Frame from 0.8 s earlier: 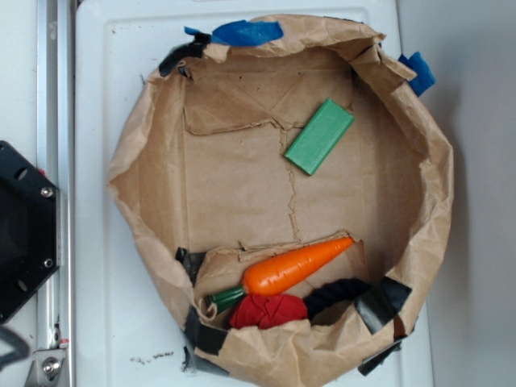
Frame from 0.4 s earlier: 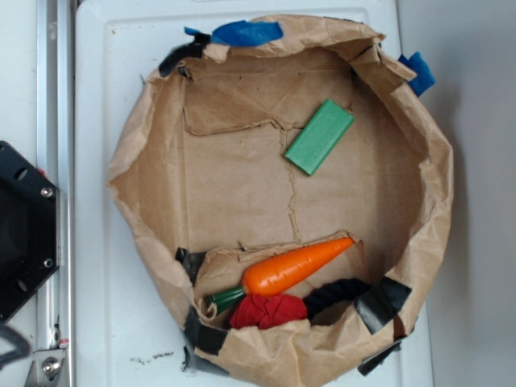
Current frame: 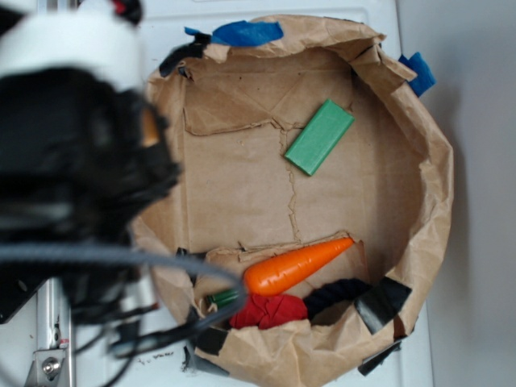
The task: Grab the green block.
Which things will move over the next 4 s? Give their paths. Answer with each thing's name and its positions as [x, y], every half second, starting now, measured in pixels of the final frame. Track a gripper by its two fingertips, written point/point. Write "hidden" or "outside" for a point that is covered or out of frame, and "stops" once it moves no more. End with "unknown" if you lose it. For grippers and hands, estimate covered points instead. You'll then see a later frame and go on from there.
green block: [319, 137] [319, 137] [319, 137] [319, 137] [319, 137] [319, 137] [309, 139] [296, 142] [283, 145]
robot's right gripper: [145, 168]/[167, 285] [250, 134]/[290, 225] [251, 132]/[292, 221] [258, 141]/[293, 211] [304, 115]/[338, 180] [304, 102]/[345, 161] [304, 126]/[338, 181] [308, 135]/[334, 176] [292, 139]/[314, 189]

